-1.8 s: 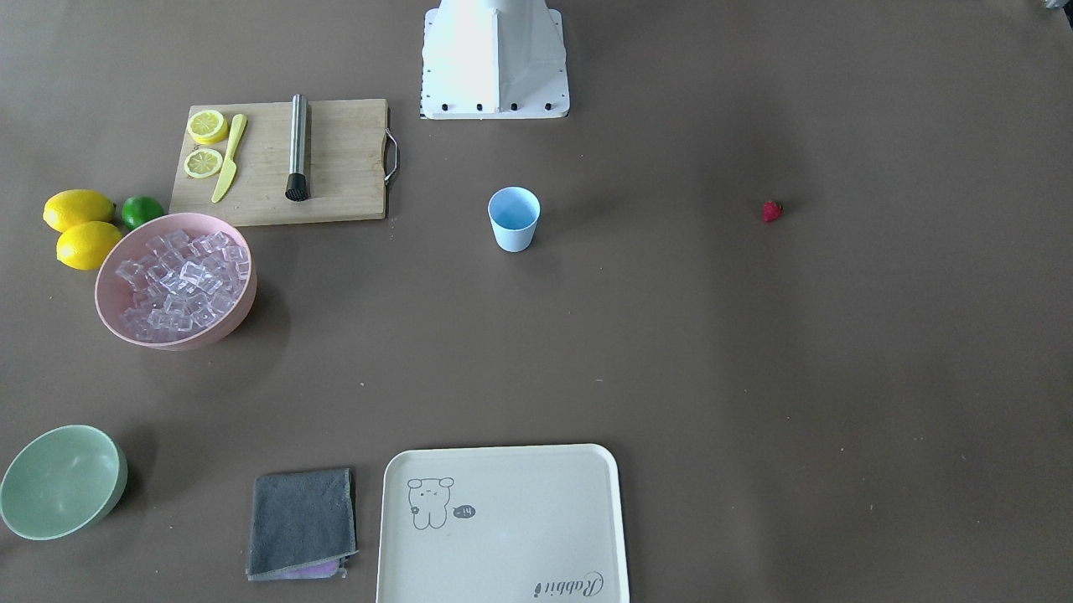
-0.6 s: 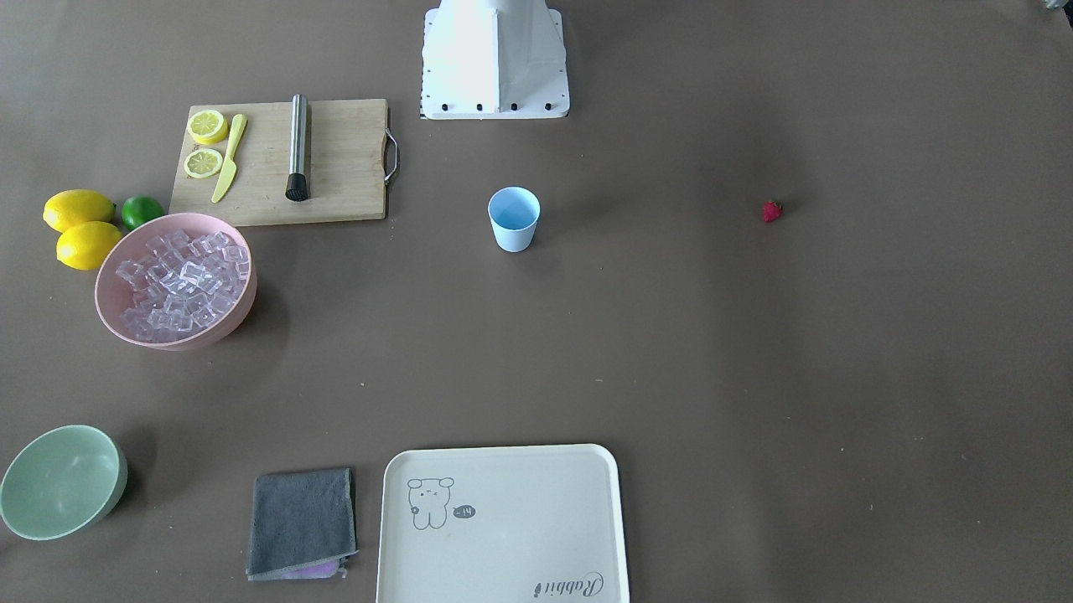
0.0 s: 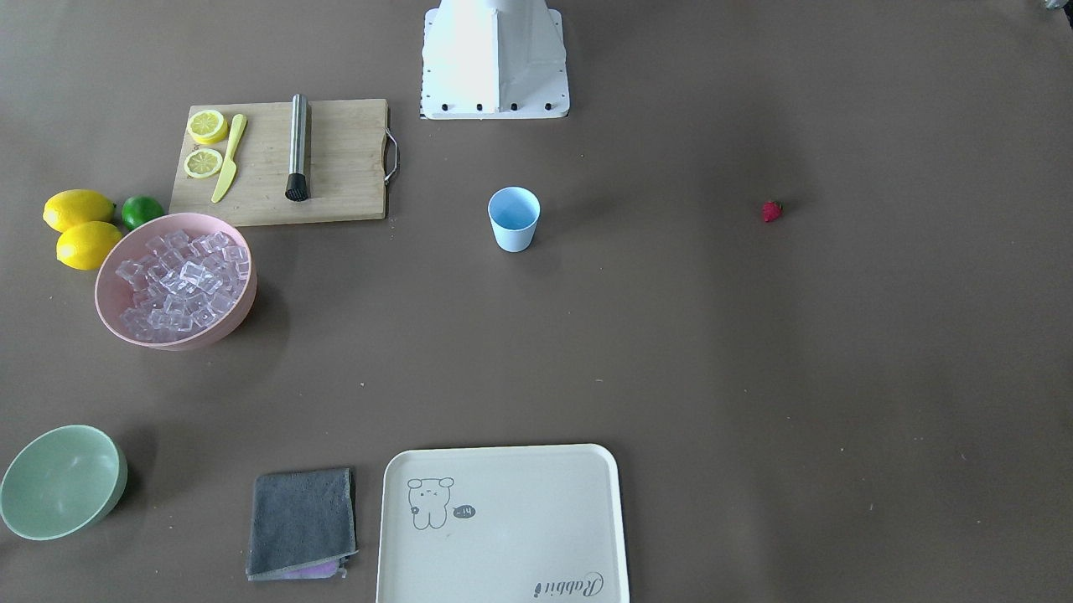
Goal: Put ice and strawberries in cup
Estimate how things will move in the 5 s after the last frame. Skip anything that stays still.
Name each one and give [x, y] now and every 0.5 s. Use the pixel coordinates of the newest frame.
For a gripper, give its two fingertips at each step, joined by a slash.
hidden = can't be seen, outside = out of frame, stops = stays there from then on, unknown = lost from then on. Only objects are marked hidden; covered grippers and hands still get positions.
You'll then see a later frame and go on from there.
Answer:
robot's right gripper: outside outside outside outside outside outside outside outside outside [10, 224]/outside [123, 254]/[55, 257]

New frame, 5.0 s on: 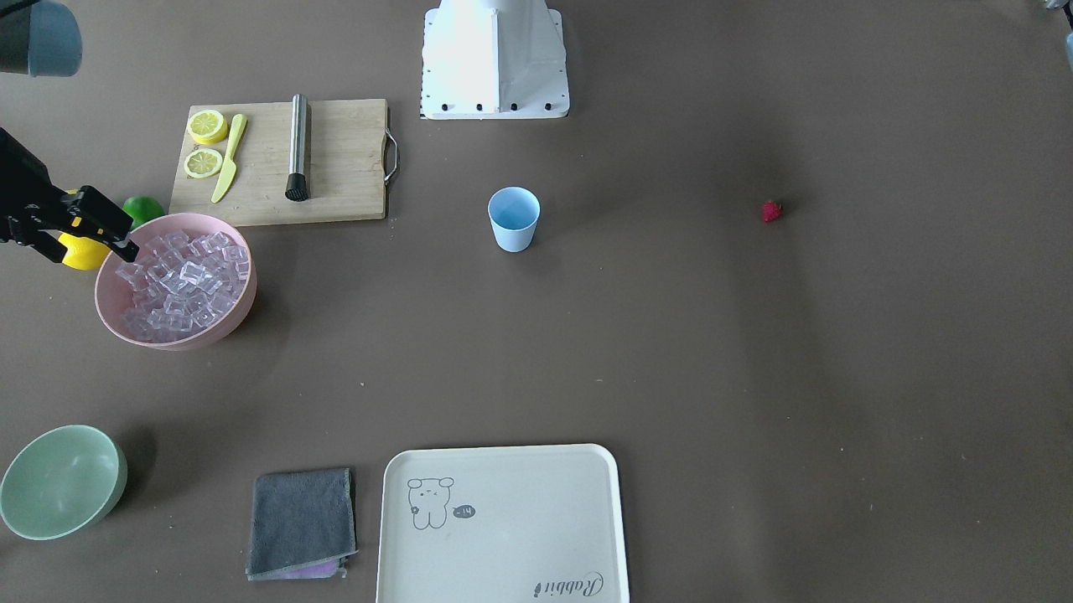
clear ice cube: [171, 281] [171, 281] [171, 281] [171, 281] [171, 282] [171, 283] [170, 280] [167, 272] [255, 254] [376, 232] [485, 207]
robot's right gripper: [132, 257]/[65, 258] [176, 271]/[112, 266] [188, 277]/[128, 270] [195, 278]/[146, 273] [193, 283]/[147, 278] [188, 285]/[161, 282] [188, 285]/[168, 282] [174, 272]/[154, 270] [252, 262]/[232, 263] [391, 228]/[371, 230] [498, 204]/[479, 207]

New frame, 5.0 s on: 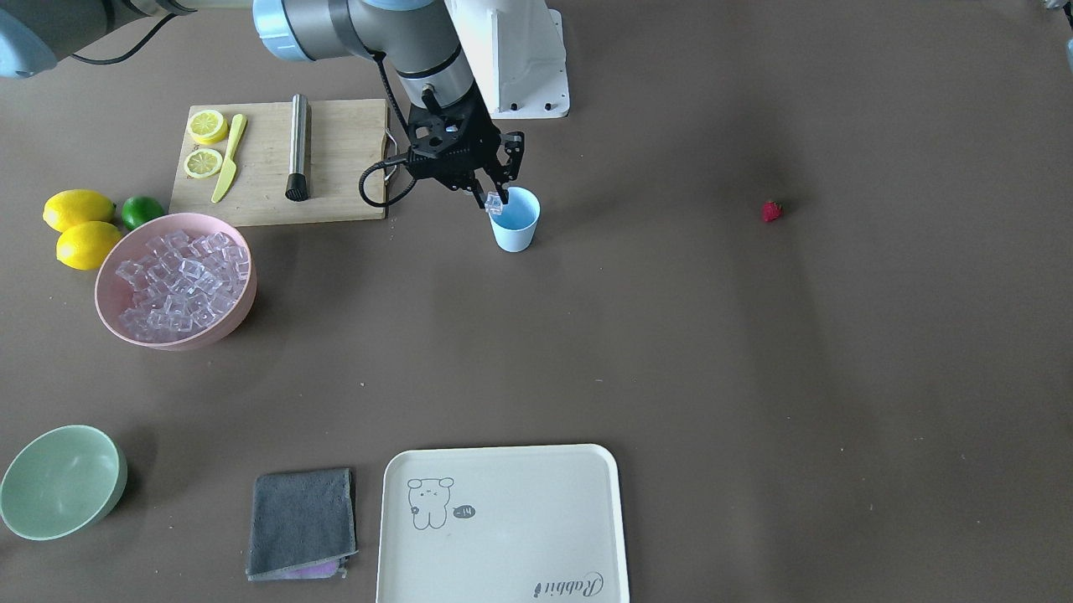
robot's left gripper: outside outside outside outside outside outside/[1071, 252] outside/[1071, 252] outside/[1070, 254] outside/[1070, 259] stops
robot's right gripper: [504, 203]/[486, 206] [525, 206]/[507, 208] [538, 199]/[498, 205] [518, 200]/[456, 207] [397, 250]/[330, 257] [256, 263]/[186, 268] [188, 262]/[116, 268] [209, 265]/[139, 270] [225, 266]/[157, 272] [227, 267]/[165, 272] [217, 272]/[171, 276]

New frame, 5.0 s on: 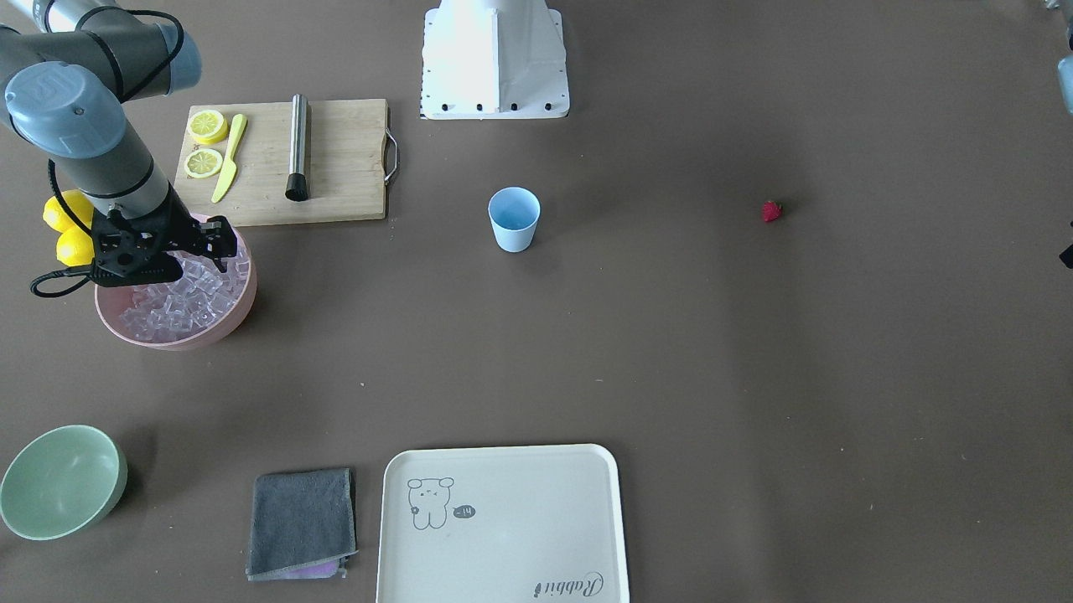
clear ice cube: [194, 270] [188, 260] [186, 250] [316, 210] [446, 171] [486, 174] [503, 189] [515, 199] hidden hidden hidden
robot's left gripper: outside/[1071, 265] outside/[1071, 267] outside/[1071, 267] outside/[1071, 268] outside outside outside outside stops
robot's right gripper: [215, 273]/[174, 277] [203, 275]/[186, 277] [200, 256]/[181, 258] [318, 224]/[301, 225] [473, 183]/[457, 184] [510, 184]/[495, 185] [526, 208]/[511, 209] [526, 215]/[510, 216] [542, 193]/[488, 198] [453, 213]/[384, 213] [273, 257]/[195, 265]

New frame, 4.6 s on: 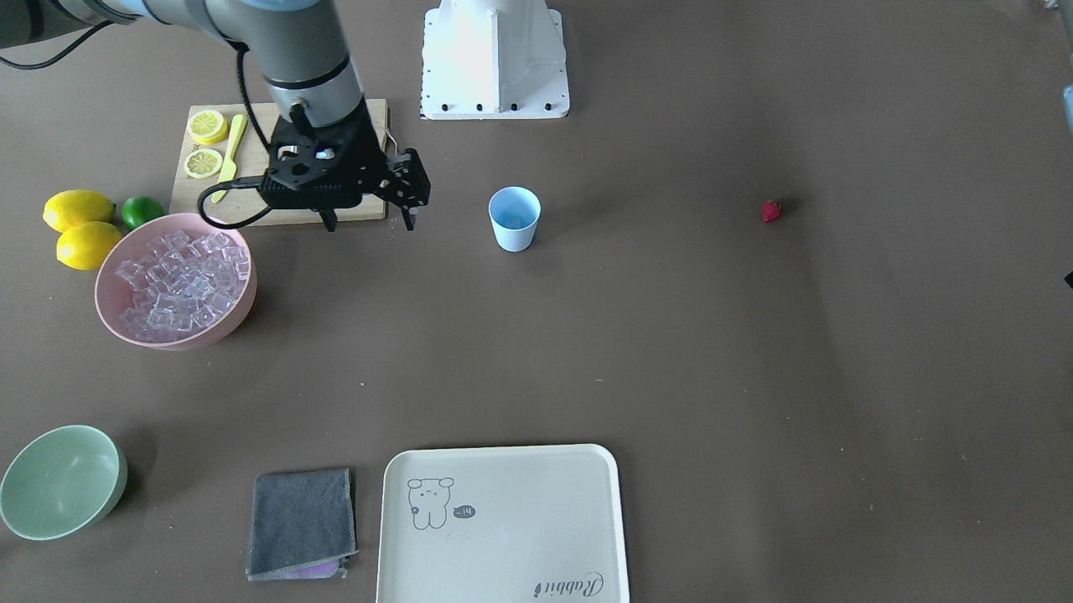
robot's left gripper: outside outside/[1066, 286] outside/[1063, 286] outside/[1063, 286] outside/[1058, 288] outside/[1045, 299] stops
robot's right gripper: [408, 227]/[337, 228] [241, 263]/[161, 272] [169, 267]/[89, 281] [132, 261]/[52, 279] [129, 269]/[50, 286] [149, 267]/[73, 282] [187, 282]/[117, 297] [189, 298]/[119, 311] [189, 301]/[134, 309] [190, 301]/[141, 308] [186, 302]/[148, 308]

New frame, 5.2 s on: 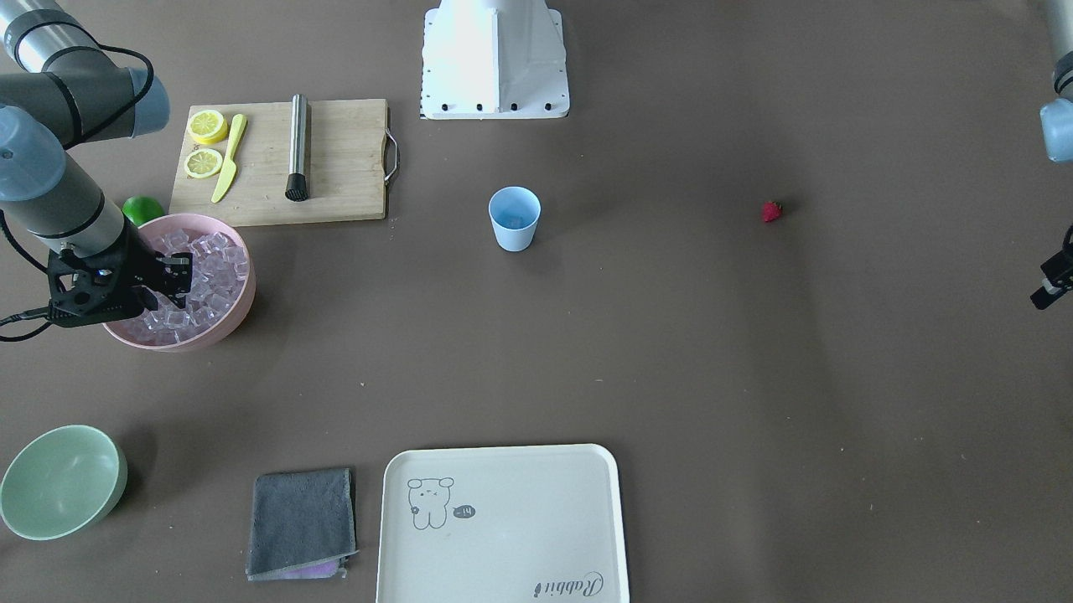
clear ice cube: [168, 305] [187, 293] [206, 281] [225, 269] [357, 231] [437, 212] [496, 200] [511, 196] [513, 196] hidden hidden
robot's left gripper: outside/[1040, 304] outside/[1039, 306] outside/[1038, 308] outside/[1038, 308] outside/[1039, 307] outside/[1039, 310] outside/[1040, 316] outside/[1041, 320] outside/[1042, 322] outside/[1042, 323] outside/[1014, 320]
robot's right gripper: [184, 304]/[155, 308] [185, 303]/[162, 307] [186, 290]/[164, 294] [228, 271]/[206, 277] [370, 236]/[349, 241] [475, 203]/[455, 207] [508, 208]/[489, 212] [523, 201]/[505, 205] [525, 201]/[507, 206] [536, 196]/[488, 208] [507, 210]/[446, 220]

